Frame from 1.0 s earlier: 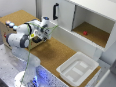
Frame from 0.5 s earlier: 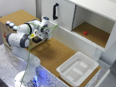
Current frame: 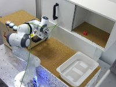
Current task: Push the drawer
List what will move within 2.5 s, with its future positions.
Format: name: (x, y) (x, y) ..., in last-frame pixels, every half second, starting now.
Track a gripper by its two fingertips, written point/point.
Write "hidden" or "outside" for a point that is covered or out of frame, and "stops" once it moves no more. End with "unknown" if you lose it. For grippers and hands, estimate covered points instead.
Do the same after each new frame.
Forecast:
wooden drawer with black handle: (35, 38) (33, 35) (31, 33) (30, 32) stops
gripper: (44, 37)/(43, 37) (41, 35)/(40, 35) (38, 34)/(37, 33) (36, 32)/(35, 32) (36, 32)/(34, 31) (38, 28)/(33, 26)

